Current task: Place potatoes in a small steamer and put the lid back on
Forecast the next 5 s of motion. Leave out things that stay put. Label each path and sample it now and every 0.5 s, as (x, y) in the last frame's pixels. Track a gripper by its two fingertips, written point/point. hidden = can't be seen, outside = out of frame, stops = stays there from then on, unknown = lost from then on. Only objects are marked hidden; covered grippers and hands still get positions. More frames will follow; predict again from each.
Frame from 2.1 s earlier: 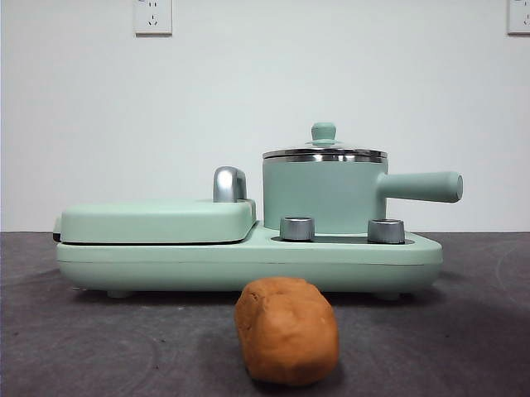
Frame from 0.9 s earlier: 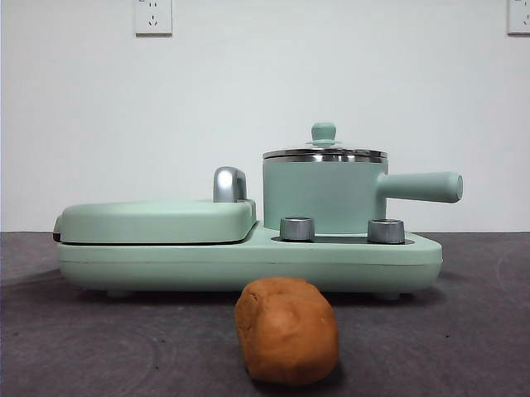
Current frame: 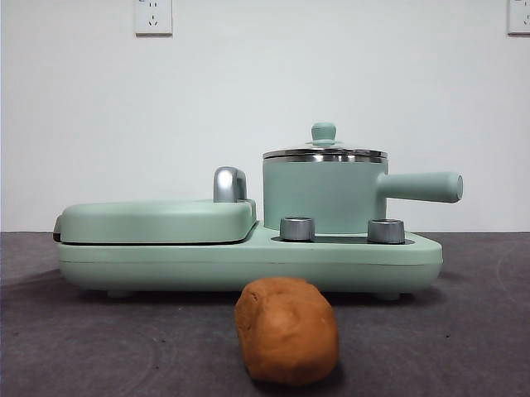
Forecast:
glass lid with green knob: (325, 147) (325, 147) (325, 147) (325, 147) (325, 147) (325, 147) (325, 147) (325, 147) (325, 146) (323, 128) (292, 94)
left gripper: outside (140, 19)/(164, 0) (230, 58)/(282, 14) (292, 90)/(344, 70) (299, 122)/(349, 112) (298, 141)/(348, 134) (306, 141)/(343, 137) (313, 140)/(338, 137) (313, 139)/(338, 136) (311, 118)/(336, 116) (281, 78)/(305, 76)

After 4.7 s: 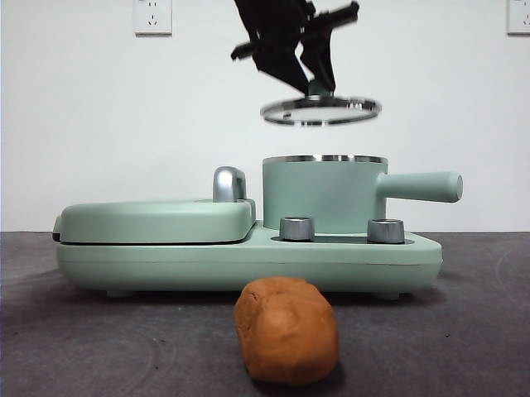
glass lid with green knob: (320, 108) (274, 85) (227, 63) (197, 51) (189, 51) (180, 52) (179, 53) (179, 53) (187, 52) (217, 56) (268, 88)
orange-brown potato: (287, 331) (287, 331) (287, 331) (287, 331) (283, 260) (287, 128) (314, 123) (322, 175) hidden hidden hidden
left gripper: (309, 93)/(334, 91) (264, 69)/(288, 67) (218, 45)/(242, 44) (188, 31)/(213, 32) (179, 31)/(205, 32) (169, 32)/(196, 34) (168, 32)/(195, 34) (168, 32)/(195, 34) (176, 31)/(203, 32) (205, 33)/(231, 34) (257, 68)/(283, 68)
right gripper: outside outside (349, 106)/(438, 149) (255, 246)/(358, 266) (237, 265)/(327, 264) (259, 133)/(320, 127) (295, 126)/(335, 122) (305, 174)/(340, 172) (346, 93)/(390, 102) outside outside

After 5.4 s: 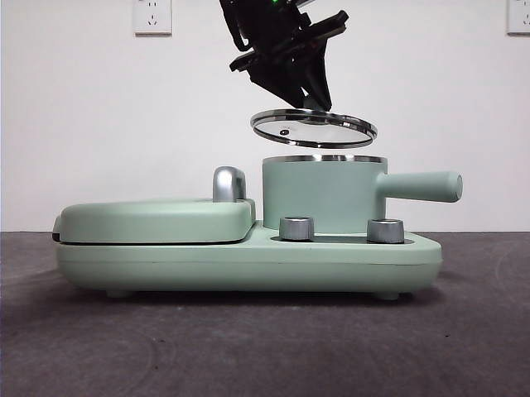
glass lid with green knob: (314, 127) (327, 141) (332, 141) (330, 146) (326, 147) stops
left gripper: (302, 109)/(330, 110) (316, 130)/(342, 130) (321, 129)/(345, 128) (318, 137)/(342, 135) (314, 138)/(338, 137) (312, 140)/(338, 138) (298, 129)/(338, 122) outside outside outside outside

